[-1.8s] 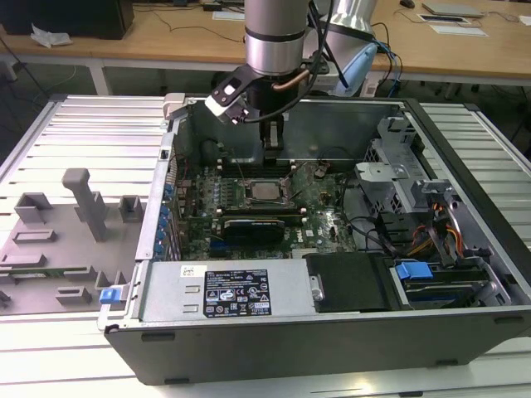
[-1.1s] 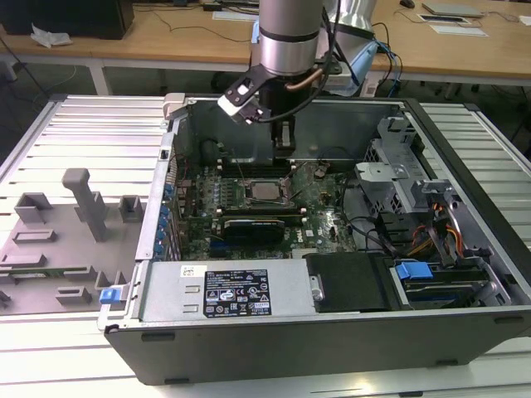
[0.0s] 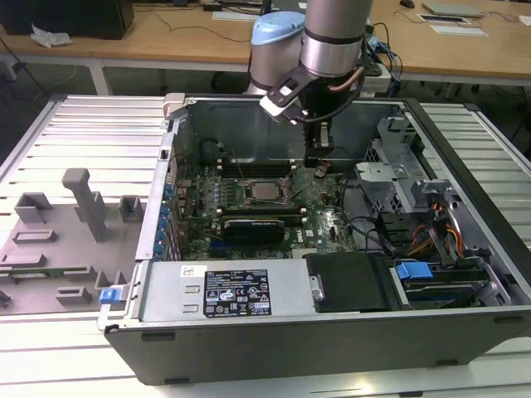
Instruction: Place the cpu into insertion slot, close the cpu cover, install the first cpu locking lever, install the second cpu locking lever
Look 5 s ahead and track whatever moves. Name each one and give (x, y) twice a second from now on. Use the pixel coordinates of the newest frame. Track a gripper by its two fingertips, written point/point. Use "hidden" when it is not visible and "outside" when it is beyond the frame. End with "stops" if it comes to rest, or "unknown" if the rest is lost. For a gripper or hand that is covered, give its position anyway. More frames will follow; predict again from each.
metal CPU socket cover: (289, 184) (289, 184) (289, 184) (289, 184) (289, 184) (288, 184) (286, 183) (284, 183) (278, 185) (268, 190) (267, 192)
metal CPU locking lever: (302, 191) (302, 191) (302, 191) (302, 191) (302, 191) (301, 190) (299, 188) (295, 187) (290, 187) (285, 187) (282, 187)
gripper: (311, 166)/(311, 166) (321, 166)/(320, 166) (320, 172)/(320, 172) (319, 175)/(319, 175) (319, 175)/(319, 175) (313, 175)/(313, 175) (309, 175)/(309, 175) (301, 175)/(301, 175) (289, 175)/(288, 175) (284, 176)/(284, 175) (278, 177)/(278, 177)

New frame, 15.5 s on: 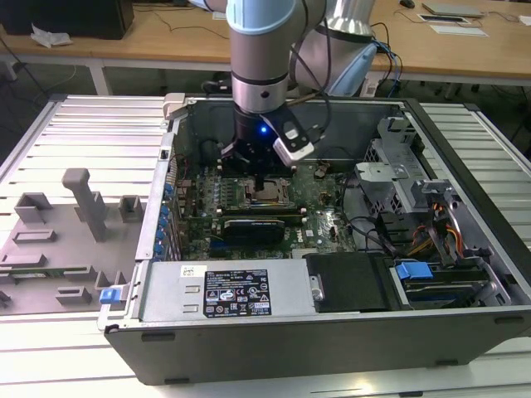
gripper: (259, 188)/(259, 188) (257, 189)/(257, 189) (255, 190)/(254, 190) (251, 192)/(251, 192) (249, 194)/(249, 194) (250, 194)/(250, 194) (251, 191)/(250, 191) (253, 191)/(253, 191) (254, 190)/(254, 190) (255, 192)/(255, 192) (257, 194)/(256, 194)

